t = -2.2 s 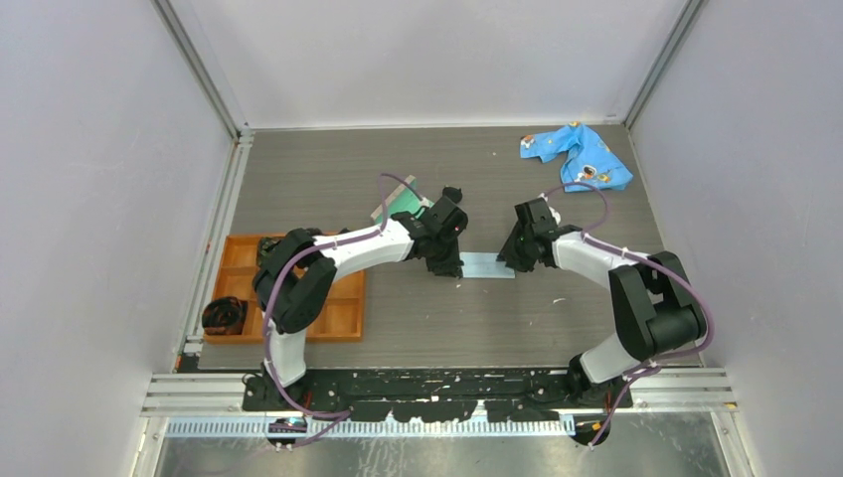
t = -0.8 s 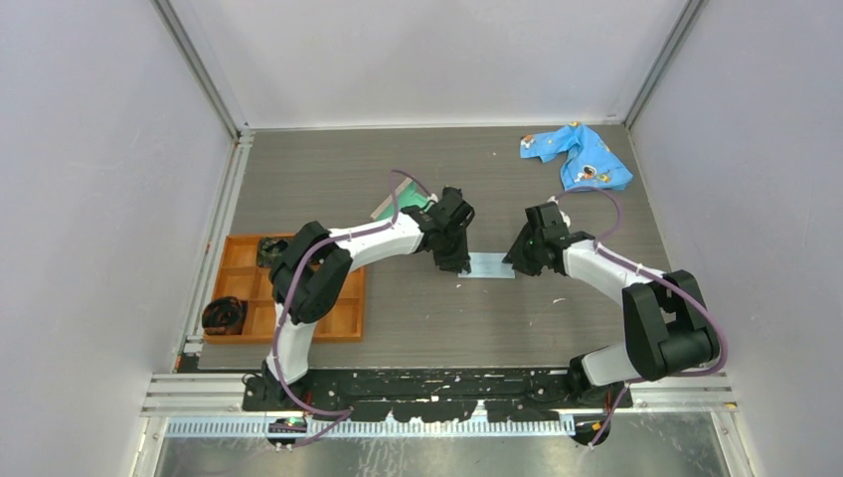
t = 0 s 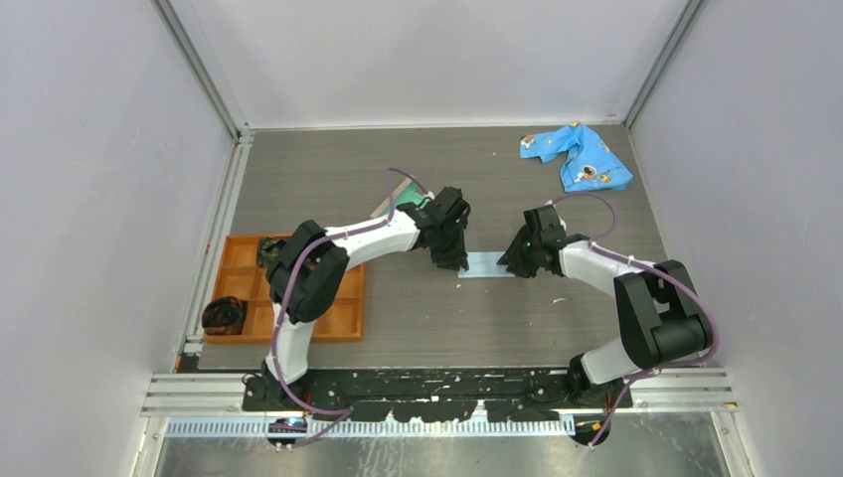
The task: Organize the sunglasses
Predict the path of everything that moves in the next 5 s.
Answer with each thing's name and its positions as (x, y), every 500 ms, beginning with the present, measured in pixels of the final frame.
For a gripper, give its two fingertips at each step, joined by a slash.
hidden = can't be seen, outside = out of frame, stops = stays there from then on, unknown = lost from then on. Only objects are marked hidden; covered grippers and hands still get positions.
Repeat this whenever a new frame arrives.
robot's left gripper: (460, 268)/(467, 267) (454, 270)/(460, 270) (449, 271)/(456, 270) (444, 277)/(451, 276) (451, 283)/(457, 280) stops
robot's right gripper: (499, 262)/(507, 268) (493, 250)/(501, 256) (497, 243)/(505, 249) (498, 253)/(505, 258) (500, 249)/(504, 253) (502, 251)/(502, 251) (508, 272)/(512, 276) (513, 276)/(518, 282) stops

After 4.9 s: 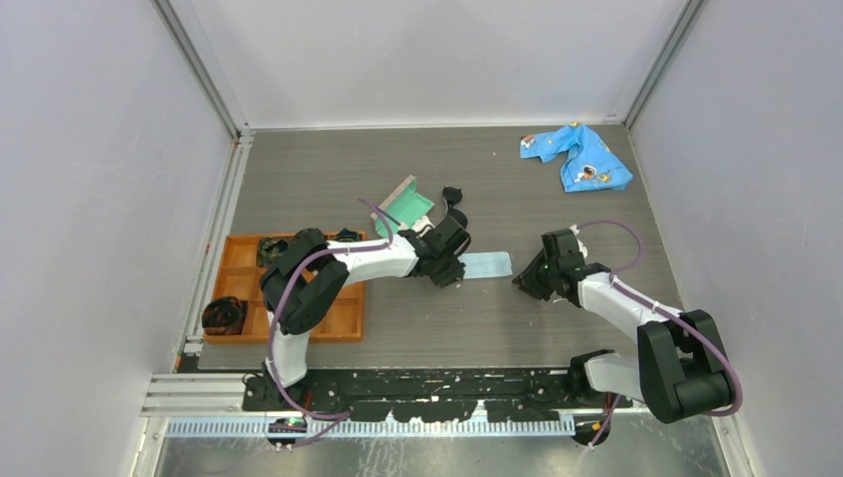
light blue cleaning cloth: (485, 265) (485, 265) (485, 265) (485, 265) (485, 265) (485, 265) (500, 245) (506, 264) (509, 268) (513, 269) (518, 271)
robot's left gripper: (455, 278)/(459, 275) (455, 276)/(456, 275) (456, 275)/(456, 275) (456, 274)/(456, 274) (456, 274)/(456, 274) (456, 274)/(456, 274) (450, 248)/(450, 248) (459, 262)/(459, 262) (468, 274)/(473, 273) (480, 267)/(487, 267) (496, 266)/(498, 266)
robot's right gripper: (515, 281)/(520, 286) (516, 281)/(521, 286) (514, 273)/(521, 281) (509, 266)/(513, 272) (511, 268)/(514, 272) (512, 270)/(512, 270) (516, 226)/(516, 226) (524, 260)/(524, 260) (540, 277)/(547, 284) (549, 281)/(554, 284) (548, 282)/(552, 285)

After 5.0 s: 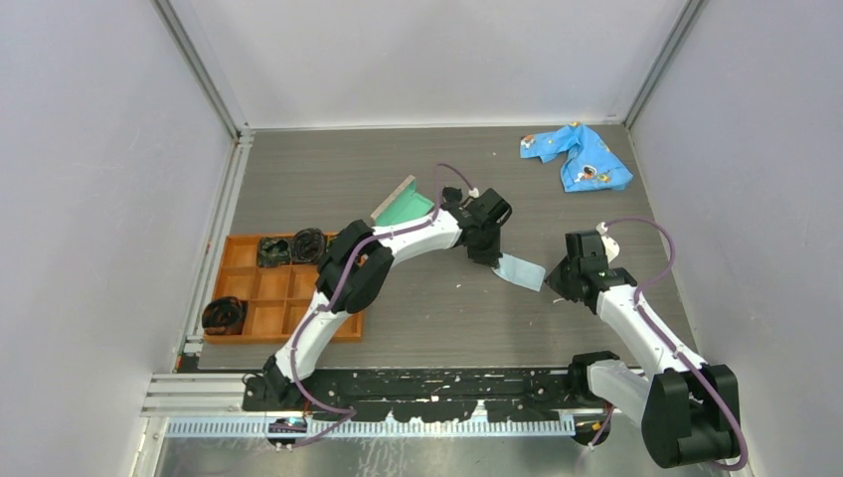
green glasses case: (402, 207) (402, 207) (402, 207) hidden (398, 219) (401, 222) (404, 225) (409, 230) stops
robot's left gripper: (497, 266)/(498, 266) (483, 272)/(483, 272) (465, 271)/(476, 272) (422, 216)/(439, 218) (414, 210)/(436, 214) (422, 214)/(443, 217) (423, 229)/(443, 234) (432, 248)/(451, 256) (453, 253)/(472, 256) (463, 272)/(482, 273) (471, 268)/(486, 269)
robot's right gripper: (548, 282)/(552, 285) (548, 282)/(552, 286) (546, 281)/(552, 285) (540, 270)/(546, 275) (539, 265)/(544, 270) (539, 270)/(545, 274) (540, 271)/(545, 276) (539, 272)/(544, 277) (528, 273)/(536, 278) stops

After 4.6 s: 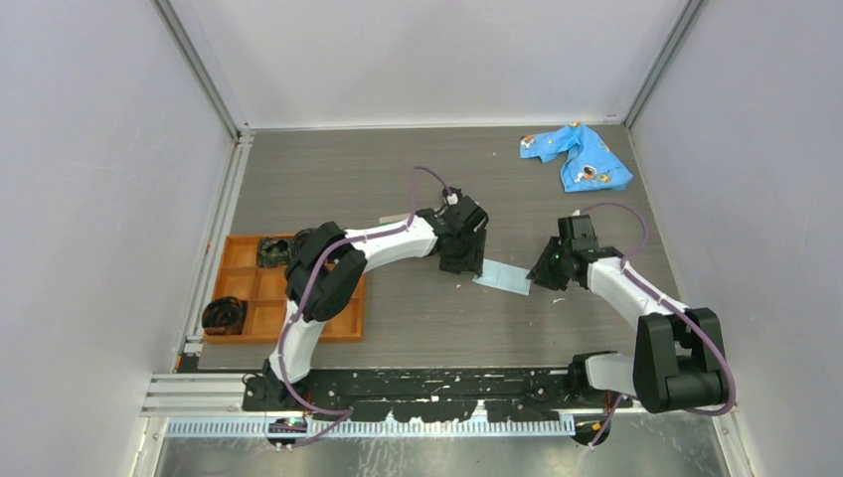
robot's left gripper: (462, 273)/(481, 274) (473, 268)/(486, 269) (480, 272)/(489, 272) (483, 273)/(485, 273) (482, 274)/(483, 274) (478, 276)/(478, 276) stops
robot's right gripper: (529, 276)/(535, 280) (531, 279)/(537, 283) (528, 280)/(533, 284) (529, 282)/(529, 282) (529, 277)/(538, 283) (519, 283)/(527, 289) (516, 280)/(523, 285) (519, 279)/(527, 285) (521, 281)/(531, 287) (514, 280)/(521, 283) (516, 282)/(516, 282)

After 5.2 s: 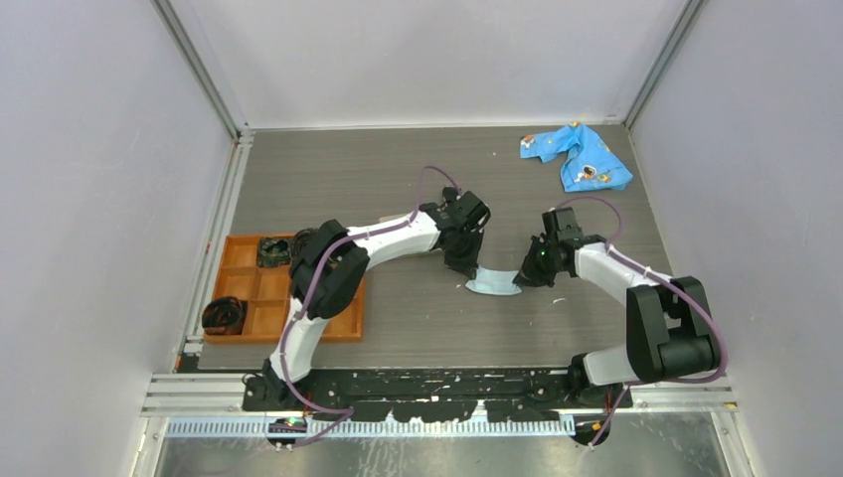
light blue cleaning cloth: (494, 281) (480, 273) (448, 253) (427, 241) (419, 239) stops
robot's left gripper: (473, 276)/(474, 276) (458, 267)/(458, 267) (426, 249)/(426, 249) (403, 240)/(403, 240) (396, 239)/(396, 239) (394, 243)/(394, 243) (386, 248)/(392, 248) (384, 243)/(389, 243) (393, 253)/(395, 253) stops
robot's right gripper: (515, 282)/(515, 282) (498, 270)/(498, 270) (468, 249)/(468, 249) (445, 231)/(445, 231) (439, 233)/(439, 233) (437, 235)/(437, 235) (435, 235)/(440, 236) (437, 233)/(445, 236) (442, 232)/(450, 234) (437, 236)/(444, 238) (429, 241)/(435, 243)

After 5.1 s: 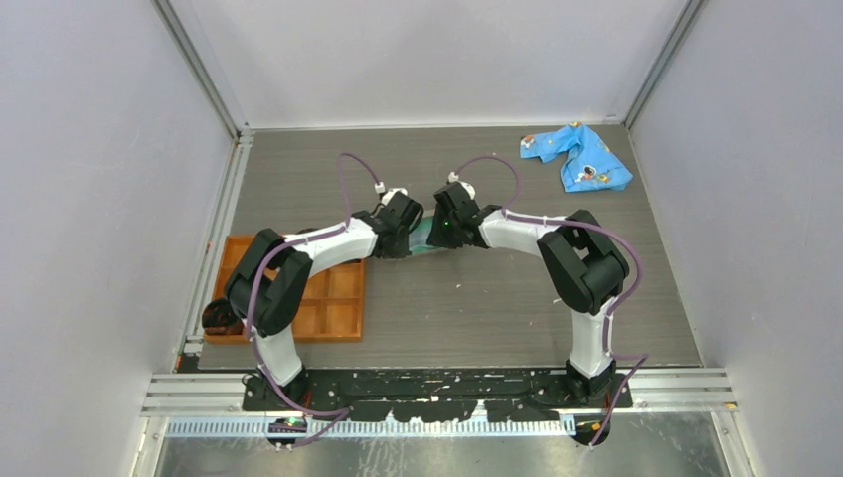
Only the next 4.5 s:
black sunglasses: hidden hidden (454, 208) (454, 208) (454, 208) (454, 208) (454, 208) (457, 209) (462, 210) (482, 229)
robot's left gripper: (396, 252)/(397, 252) (393, 247)/(394, 247) (407, 241)/(410, 241) (418, 249)/(419, 249) (417, 229)/(421, 229) (370, 240)/(376, 238) (363, 246)/(369, 244) stops
robot's right gripper: (430, 241)/(436, 242) (435, 229)/(441, 230) (461, 212)/(468, 214) (495, 208)/(502, 211) (480, 198)/(489, 200) (451, 190)/(471, 194) (441, 199)/(463, 202) (437, 203)/(457, 205) (444, 204)/(458, 204) (472, 226)/(485, 225)

